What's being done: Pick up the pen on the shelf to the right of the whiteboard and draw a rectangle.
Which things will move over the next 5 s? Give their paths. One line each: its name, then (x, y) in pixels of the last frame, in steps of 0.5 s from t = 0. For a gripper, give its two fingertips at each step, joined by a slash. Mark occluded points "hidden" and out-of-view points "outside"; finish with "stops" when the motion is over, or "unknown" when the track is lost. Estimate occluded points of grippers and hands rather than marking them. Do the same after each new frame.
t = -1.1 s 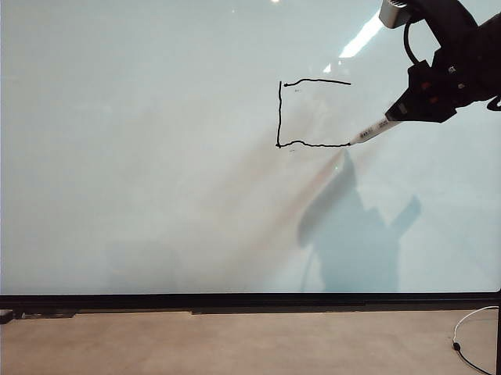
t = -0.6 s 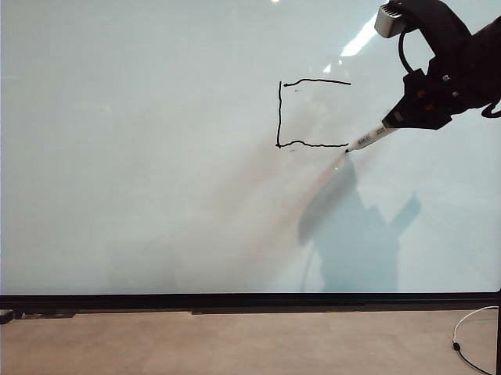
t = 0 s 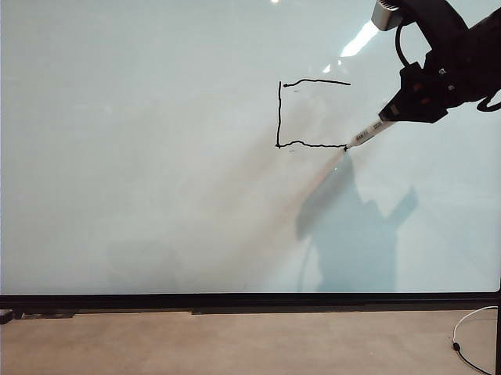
white marker pen: (380, 125) (381, 121) (383, 102) (386, 91) (387, 81) (389, 73) (387, 67) (386, 65) (385, 61) (388, 55) (437, 55)
robot's right gripper: (383, 116)/(387, 114) (383, 112)/(387, 110) (387, 93)/(390, 91) (388, 84)/(392, 81) (389, 70)/(393, 68) (391, 62)/(395, 60) (389, 56)/(393, 54) (389, 55)/(393, 53) (389, 48)/(393, 46) (394, 43)/(398, 41) (453, 29)/(458, 28)

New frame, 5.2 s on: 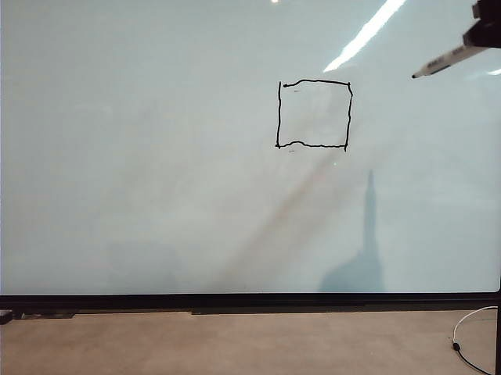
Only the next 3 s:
white marker pen: (458, 55) (479, 64) (499, 74) hidden hidden hidden hidden
robot's right gripper: (469, 38)/(474, 37) outside outside outside outside outside outside

